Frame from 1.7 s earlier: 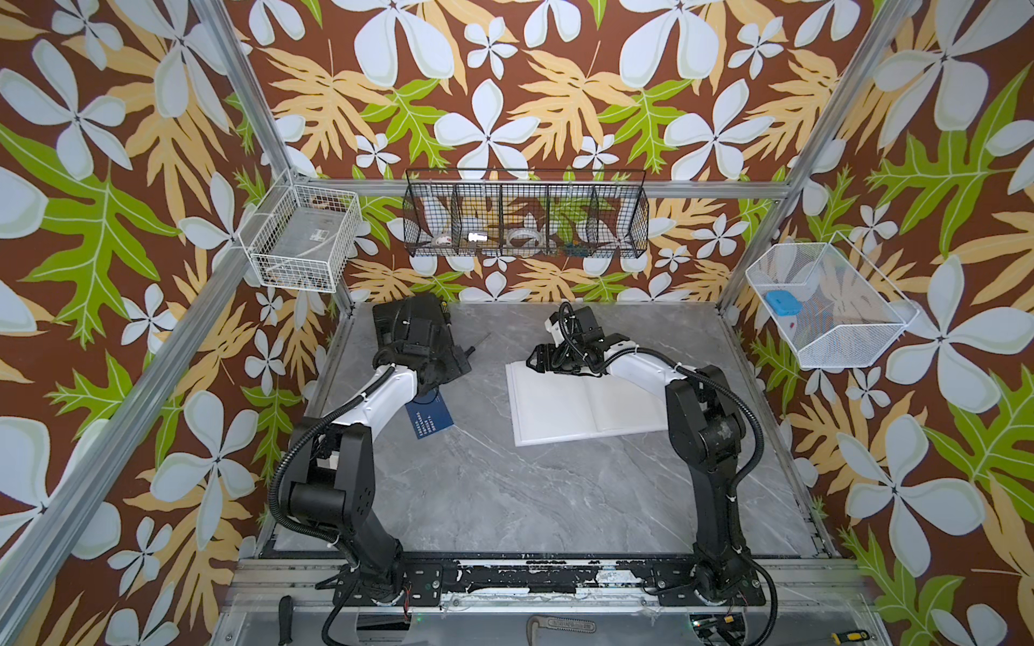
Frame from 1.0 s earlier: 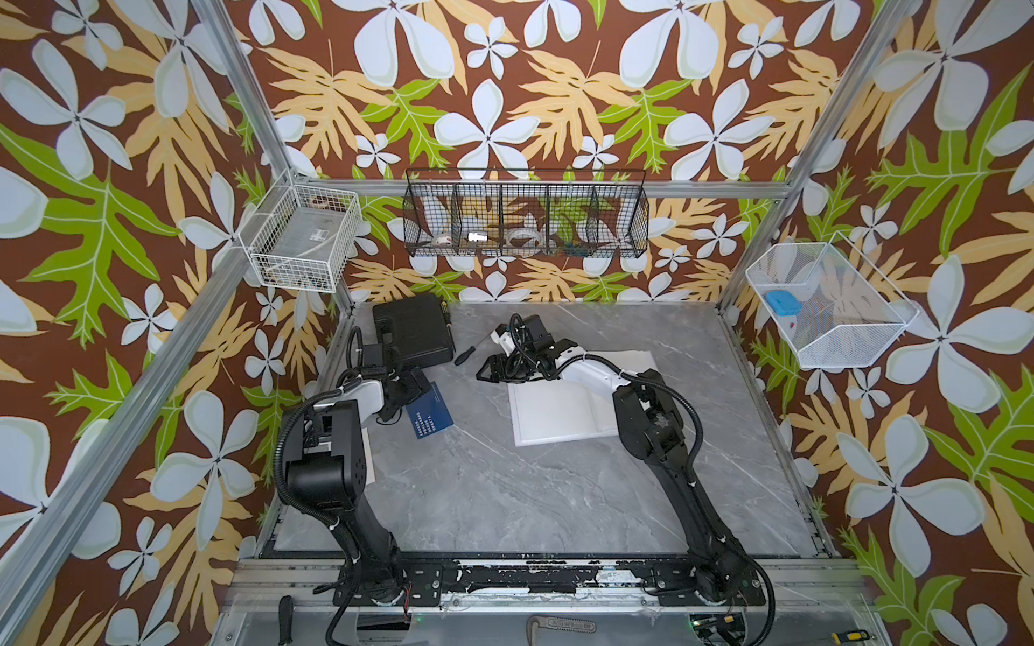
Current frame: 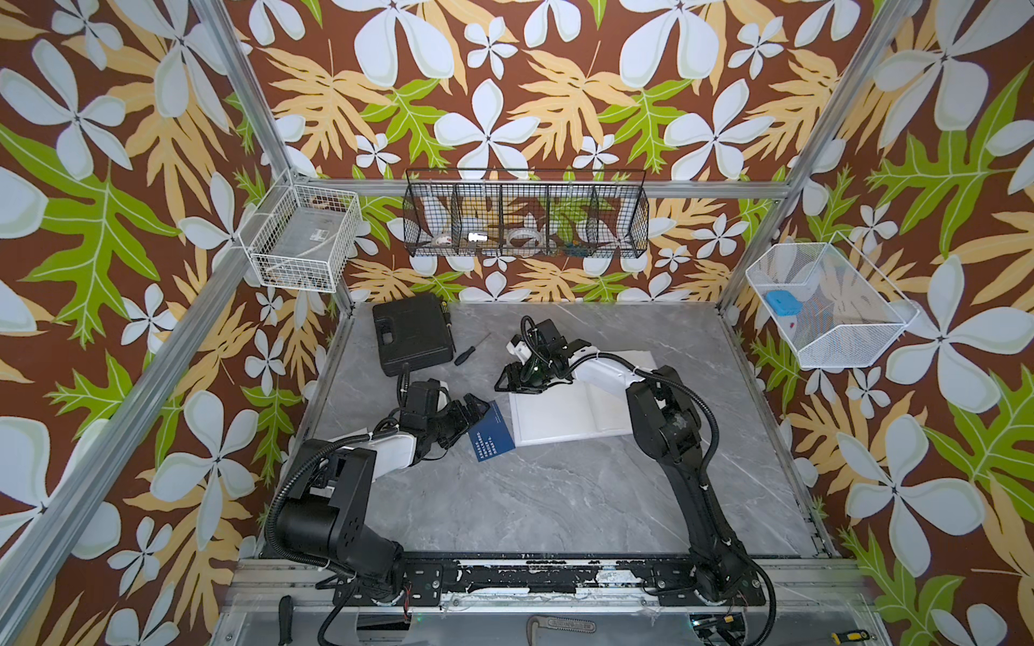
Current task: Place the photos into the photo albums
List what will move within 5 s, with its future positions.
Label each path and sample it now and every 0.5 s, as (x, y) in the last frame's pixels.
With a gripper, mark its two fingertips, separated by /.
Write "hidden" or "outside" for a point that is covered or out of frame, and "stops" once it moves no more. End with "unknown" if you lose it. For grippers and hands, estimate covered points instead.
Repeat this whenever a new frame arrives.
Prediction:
white photo album: (585, 396) (585, 396) (580, 396) (592, 394) (609, 391) stops
robot's right gripper: (496, 388)/(511, 390) (503, 409)/(517, 408) (492, 409)/(507, 410) (515, 407)/(530, 408) (511, 407)/(527, 407) (495, 414)/(504, 416) (490, 412)/(499, 414) (491, 403)/(502, 404) (512, 419)/(526, 420) (501, 428)/(512, 429) (502, 407)/(515, 408)

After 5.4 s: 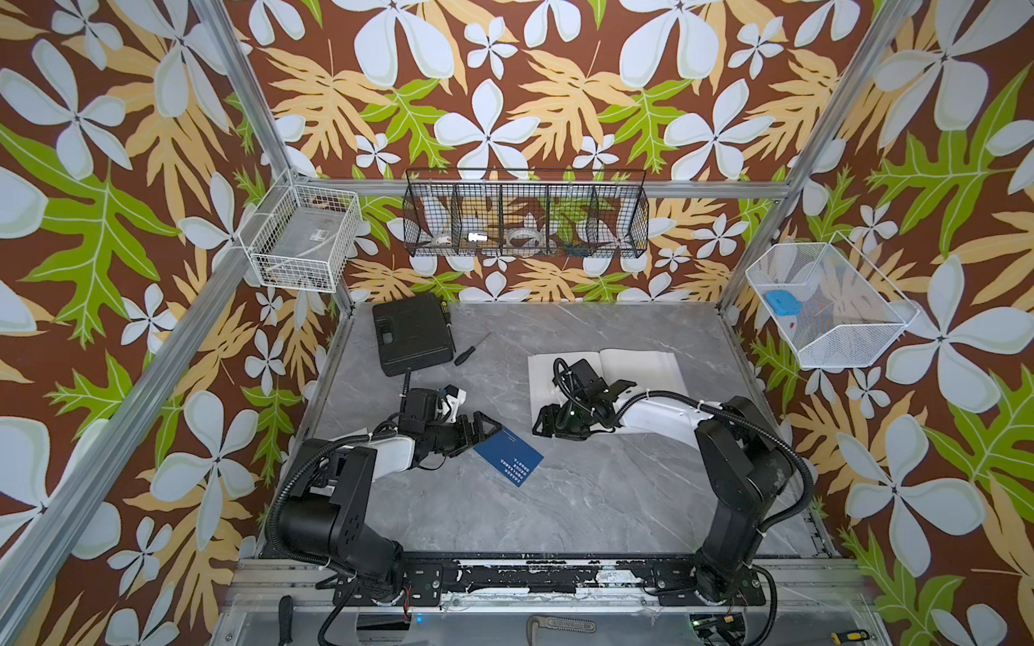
blue photo card with white text: (509, 454) (517, 464) (528, 468) (523, 470) (522, 464) (525, 459) (530, 457) stops
robot's left gripper: (476, 445)/(499, 432) (482, 456)/(505, 441) (490, 468)/(512, 454) (490, 464)/(514, 453) (493, 464)/(517, 454) (493, 464)/(516, 453) (497, 459)/(518, 446) (495, 460)/(518, 448) (499, 452)/(521, 440) (507, 430)/(529, 417) (482, 441)/(510, 428)
robot's right gripper: (533, 431)/(555, 434) (529, 449)/(550, 456) (538, 430)/(561, 437) (538, 461)/(560, 467) (530, 452)/(551, 460) (532, 437)/(554, 447) (532, 429)/(553, 438) (541, 443)/(564, 450) (531, 445)/(554, 452) (549, 432)/(571, 445) (541, 423)/(565, 428)

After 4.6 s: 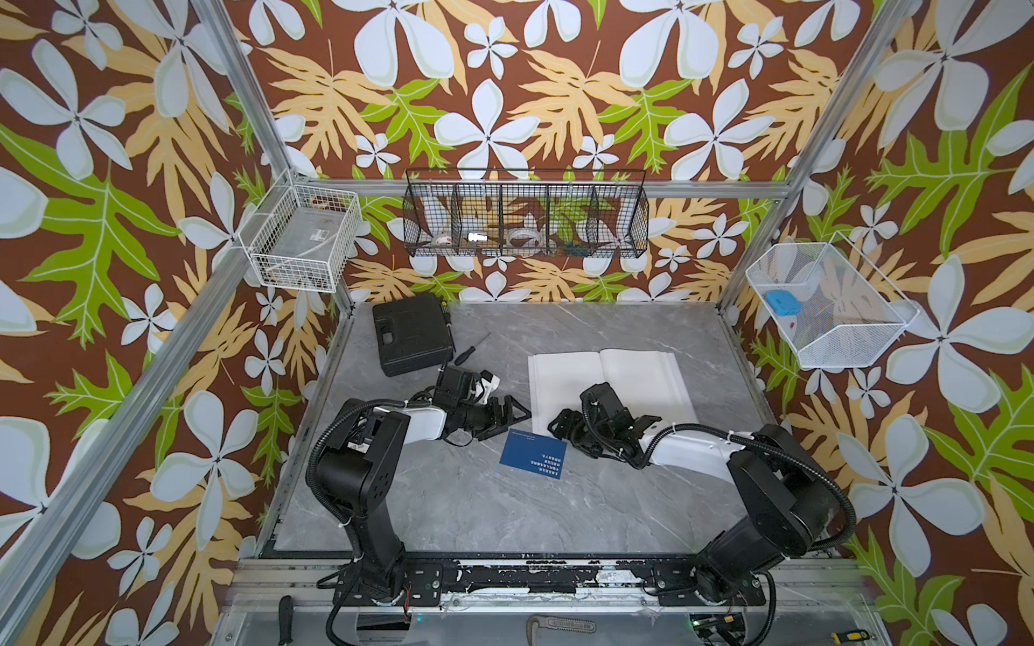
robot's left gripper: (506, 428)/(528, 416) (479, 452)/(507, 438) (499, 478)/(523, 456) (515, 471)/(536, 448) (516, 457)/(538, 437) (507, 460)/(532, 442) (508, 462)/(532, 443) (513, 459)/(536, 442) stops
robot's right gripper: (549, 427)/(572, 440) (539, 424)/(563, 427) (533, 434)/(554, 434) (535, 436)/(553, 437) (537, 437)/(556, 440) (537, 438)/(558, 442) (533, 440)/(552, 443) (532, 439)/(549, 444) (538, 441)/(554, 448) stops

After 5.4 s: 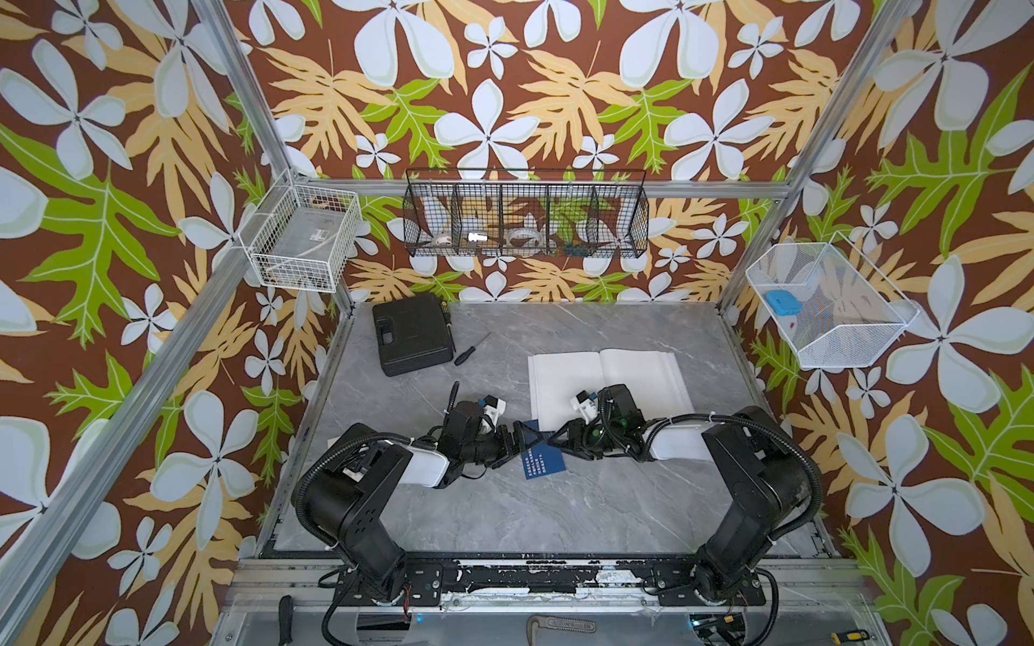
blue photo card with white text: (540, 449) (536, 450) (525, 444) (519, 409) (554, 352) (577, 325) (582, 321) (586, 320) (600, 326) (604, 338) (604, 345)
robot's left gripper: (516, 455)/(538, 442) (513, 455)/(536, 442) (482, 451)/(509, 434) (452, 427)/(484, 409) (498, 370)/(520, 351) (551, 347)/(563, 329) (564, 338)/(573, 324) (574, 325)/(574, 324) (585, 329)/(586, 328) (590, 342)/(590, 341) (587, 347)/(588, 346)
robot's right gripper: (548, 442)/(558, 448) (552, 446)/(554, 447) (540, 445)/(540, 445) (527, 415)/(528, 415) (565, 348)/(566, 349) (587, 326)/(588, 327) (592, 329)/(592, 330) (594, 330)/(594, 334) (646, 303)/(661, 321) (616, 328)/(628, 337) (618, 337)/(621, 339)

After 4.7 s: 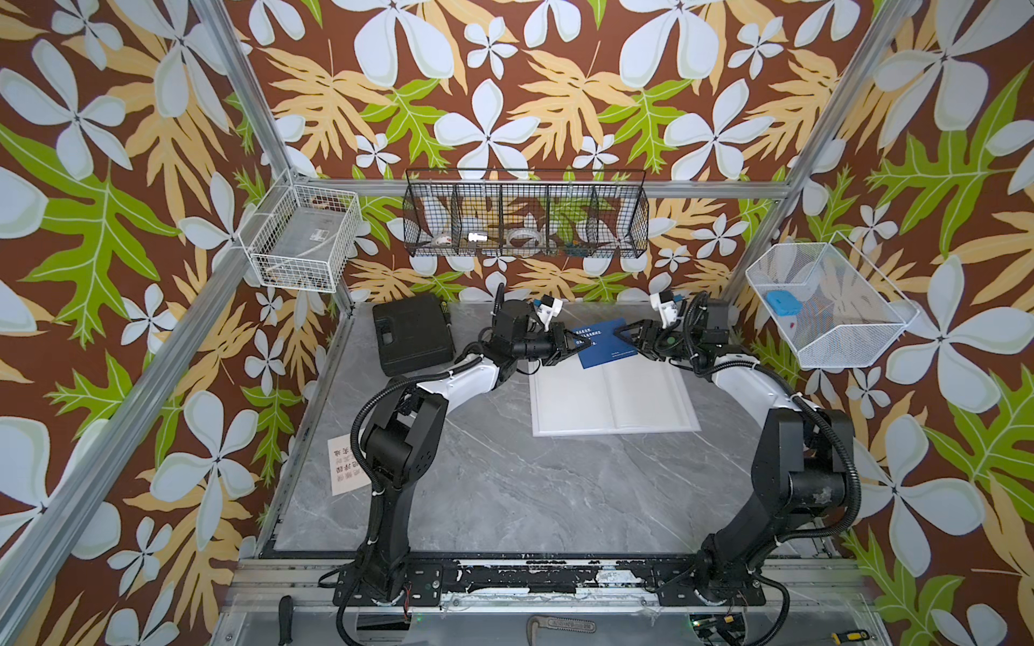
blue photo card with white text: (606, 342) (603, 347) (617, 367) (635, 386) (633, 388) (627, 402) (619, 405) (615, 407) (601, 407) (585, 406) (578, 406)
robot's left gripper: (590, 342)/(591, 341) (587, 349)/(588, 349) (558, 353)/(581, 343) (566, 384)/(578, 385) (556, 394)/(564, 396) (555, 395)/(559, 396) (531, 395)/(540, 395) (518, 405)/(540, 402) (523, 404)/(546, 401) stops
robot's right gripper: (615, 331)/(622, 338) (618, 340)/(618, 341) (628, 354)/(629, 354) (646, 376)/(647, 376) (645, 378)/(646, 379) (643, 395)/(644, 395) (628, 396)/(645, 403) (619, 393)/(648, 401) (598, 395)/(627, 402) (577, 394)/(608, 399) (570, 395)/(600, 399)

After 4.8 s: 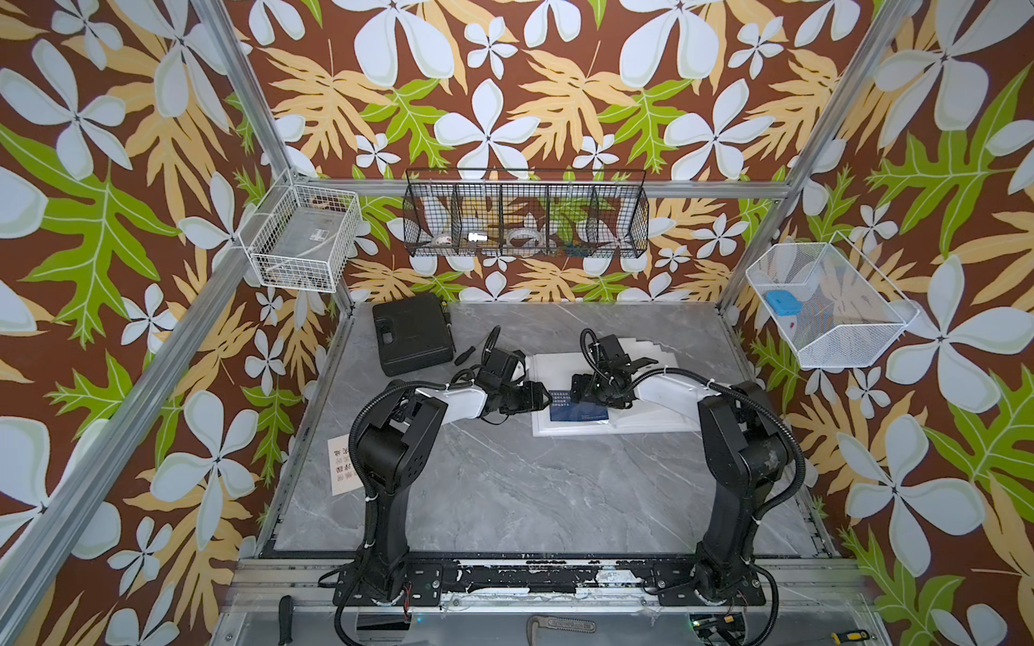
pale pink photo card with red text: (351, 462) hidden hidden (351, 462) (351, 462) (351, 462) (376, 460) (385, 462) (385, 464) (385, 464) (410, 462)
robot's left gripper: (531, 406)/(552, 402) (529, 408)/(550, 404) (505, 401)/(529, 394) (415, 410)/(440, 386) (337, 448)/(360, 412) (320, 465)/(342, 428) (364, 450)/(382, 414) (443, 432)/(461, 400) (363, 457)/(384, 420) (342, 474)/(365, 437) (372, 467)/(393, 430)
robot's right gripper: (571, 395)/(601, 400) (579, 395)/(610, 400) (605, 382)/(636, 390) (581, 381)/(610, 385) (562, 383)/(591, 386) (558, 382)/(586, 385) (560, 385)/(588, 389) (558, 386)/(585, 390) (539, 391)/(566, 393) stops

